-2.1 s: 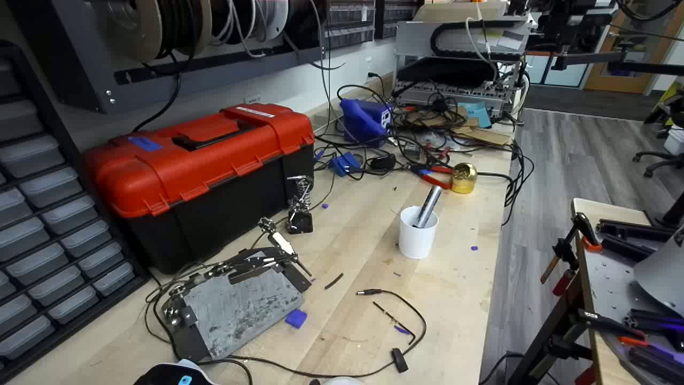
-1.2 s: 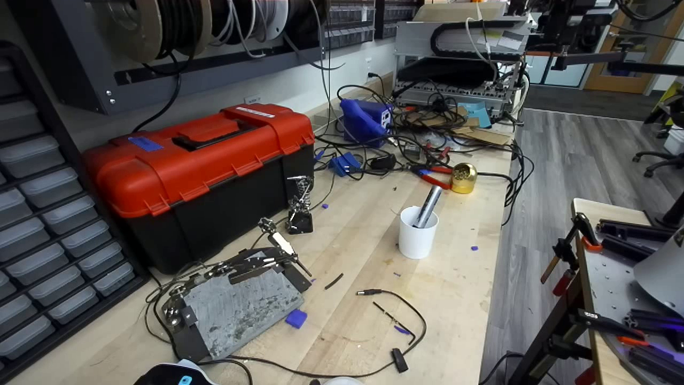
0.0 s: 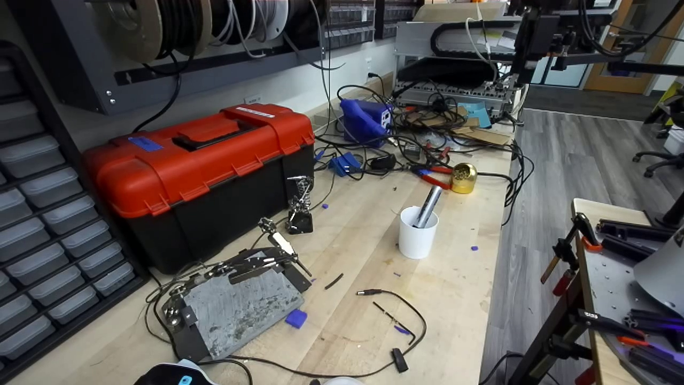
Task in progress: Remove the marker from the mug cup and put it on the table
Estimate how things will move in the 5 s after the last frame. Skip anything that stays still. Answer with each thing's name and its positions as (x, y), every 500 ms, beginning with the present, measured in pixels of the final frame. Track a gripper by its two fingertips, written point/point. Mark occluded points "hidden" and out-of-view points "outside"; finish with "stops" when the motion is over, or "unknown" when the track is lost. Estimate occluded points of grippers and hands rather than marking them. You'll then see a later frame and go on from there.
gripper: (514, 73)/(522, 82) (489, 93)/(495, 104) (464, 119)/(468, 132) (444, 144)/(448, 159) (433, 156)/(436, 170) (434, 164)/(440, 178) (437, 172)/(447, 186) (444, 184)/(459, 198) (442, 188)/(462, 202) (437, 191)/(458, 206) (429, 199)/(447, 212)

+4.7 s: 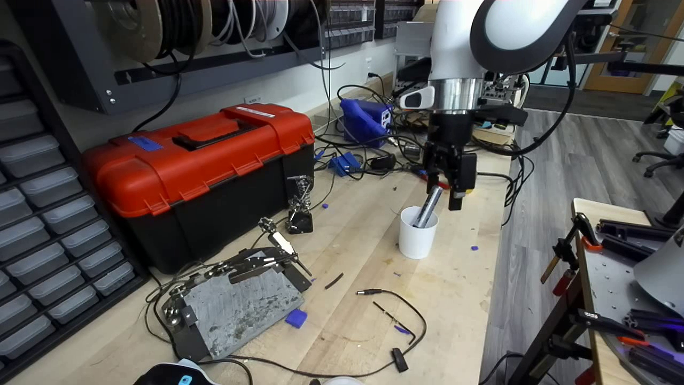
silver marker with black cap: (424, 213) (425, 213) (426, 214) (424, 212) (421, 202) (421, 179) (416, 162) (411, 160) (403, 170) (397, 186) (395, 198)
gripper: (432, 193)/(453, 209) (429, 204)/(442, 214) (430, 209)/(435, 213) (427, 206)/(433, 210) (425, 188)/(430, 192) (428, 163)/(433, 167) (425, 141)/(429, 145) (420, 146)/(422, 151) (413, 159)/(414, 164) (405, 178)/(405, 183) (404, 188)/(404, 202)

